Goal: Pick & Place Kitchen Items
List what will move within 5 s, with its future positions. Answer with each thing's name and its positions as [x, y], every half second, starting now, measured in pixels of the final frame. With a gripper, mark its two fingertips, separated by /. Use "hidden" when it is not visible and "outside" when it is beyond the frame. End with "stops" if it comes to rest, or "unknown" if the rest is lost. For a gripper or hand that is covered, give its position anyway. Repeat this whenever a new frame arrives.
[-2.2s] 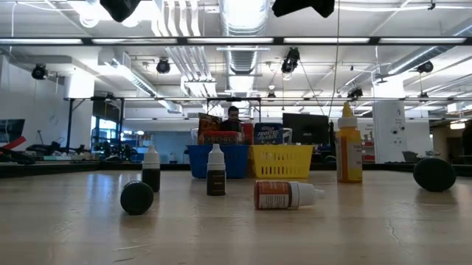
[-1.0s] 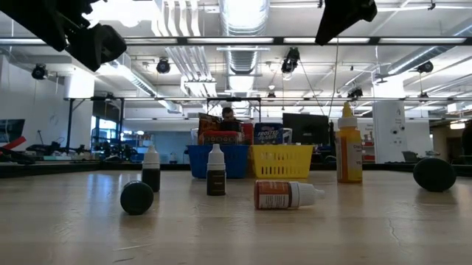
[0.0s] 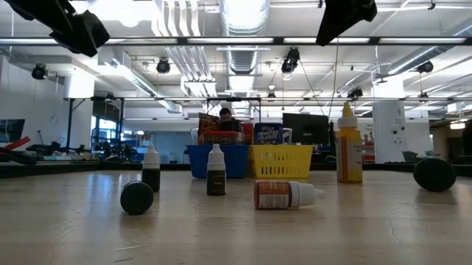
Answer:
robot's left gripper: [93, 52]/[68, 30] [81, 50]/[53, 25] [67, 58]/[40, 40] [41, 52]/[3, 34] [109, 74]/[84, 68] [143, 115]/[122, 113] [146, 140]/[127, 139] [137, 169]/[119, 169] [135, 181]/[115, 183] [154, 193]/[130, 200] [158, 190]/[136, 195]

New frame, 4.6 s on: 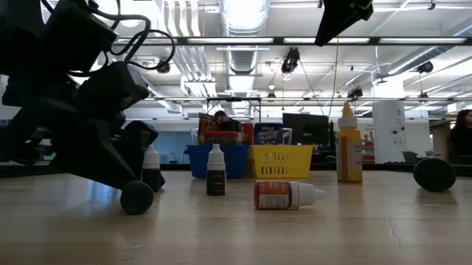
small dark dropper bottle with white cap: [151, 170] [151, 170] [150, 164] [174, 91] [184, 58] [195, 49] [201, 40] [202, 40] [218, 41] [235, 42] [260, 78]
robot's left gripper: [157, 192]/[134, 198] [158, 190]/[137, 193] [157, 186]/[146, 187] [187, 100]/[182, 94] [189, 76]/[185, 71] [202, 65]/[200, 61] [211, 54]/[209, 50] [213, 52]/[211, 48] [213, 52]/[212, 47] [208, 52]/[205, 45] [177, 68]/[173, 63]
robot's right gripper: [317, 45]/[318, 46] [315, 44]/[318, 44] [308, 40]/[310, 40] [250, 31]/[251, 34] [208, 26]/[211, 37] [196, 25]/[200, 36] [194, 26]/[198, 35] [195, 30]/[199, 36] [198, 32]/[199, 35] [222, 27]/[223, 30] [254, 69]/[255, 71]

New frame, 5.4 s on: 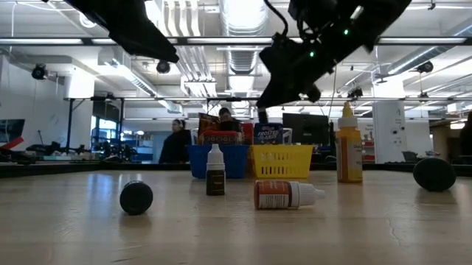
small dark dropper bottle with white cap: [263, 115] [263, 135] [263, 136] [263, 146] [265, 162] [266, 163] stops
robot's left gripper: [178, 59]/[175, 52] [178, 56]/[178, 49] [179, 55]/[178, 48] stops
robot's right gripper: [257, 106]/[259, 107] [259, 127]/[261, 127] [260, 127]/[263, 127] [256, 136]/[259, 137] [257, 149]/[260, 149] [257, 150]/[260, 151] [257, 152]/[260, 152] [257, 156]/[260, 157] [254, 156]/[261, 157] [250, 124]/[258, 126] [270, 47]/[271, 53]

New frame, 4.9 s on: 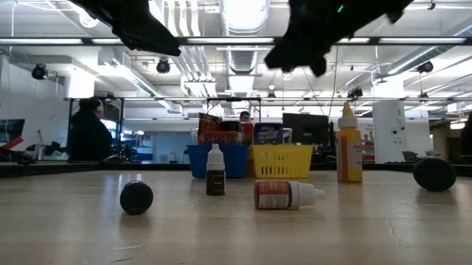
robot's left gripper: [180, 53]/[179, 46] [165, 69]/[153, 56] [147, 113]/[124, 104] [160, 145]/[138, 149] [183, 177]/[165, 181] [181, 184]/[162, 188] [181, 184]/[162, 188] [180, 184]/[162, 188] [180, 184]/[159, 188] [178, 190]/[157, 194] [218, 177]/[199, 184]
robot's right gripper: [264, 63]/[266, 68] [284, 9]/[284, 17] outside outside outside outside outside outside outside outside outside

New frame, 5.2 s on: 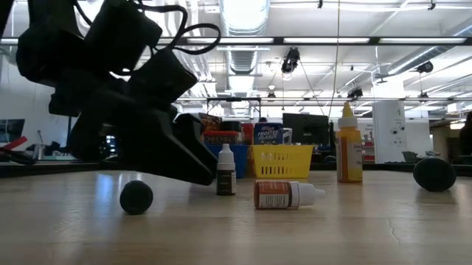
black-labelled dropper bottle with white cap: [226, 172] [226, 172] [226, 172] [226, 172] [226, 172] [226, 172] [227, 171] [229, 171] [231, 170] [233, 170] [242, 155]
robot's left gripper: [223, 176]/[209, 181] [241, 197]/[229, 205] [234, 205]/[223, 212] [225, 211]/[211, 219] [222, 212]/[209, 220] [223, 206]/[211, 211] [226, 200]/[217, 203] [234, 184]/[228, 184] [236, 189]/[231, 192] [238, 188]/[233, 190] [245, 173]/[243, 174]
robot's right gripper: outside outside outside outside outside outside [299, 27]/[302, 35] [287, 61]/[290, 67] [285, 56]/[289, 64] [277, 51]/[283, 63] [259, 72]/[264, 82]

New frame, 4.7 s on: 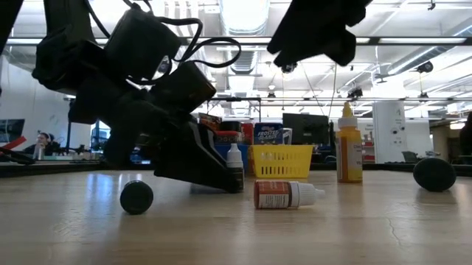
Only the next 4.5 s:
black-labelled dropper bottle with white cap: [235, 169] [247, 145] [263, 132] [266, 109] [271, 98] [279, 90] [274, 102] [277, 126] [281, 132] [280, 134]
robot's left gripper: [240, 185]/[237, 187] [252, 160]/[250, 159] [271, 149]/[270, 148] [272, 121]/[271, 117] [271, 118]/[271, 113] [243, 108]/[240, 100] [193, 78]/[190, 67] [173, 51]/[169, 37] stops
robot's right gripper: [270, 52]/[275, 63] [250, 75]/[256, 86] [252, 87]/[259, 98] [257, 92]/[262, 99] [258, 94]/[260, 97] [271, 77]/[273, 81] [267, 92]/[269, 93] [269, 116]/[272, 117] [275, 121]/[279, 121] [277, 124]/[279, 124]

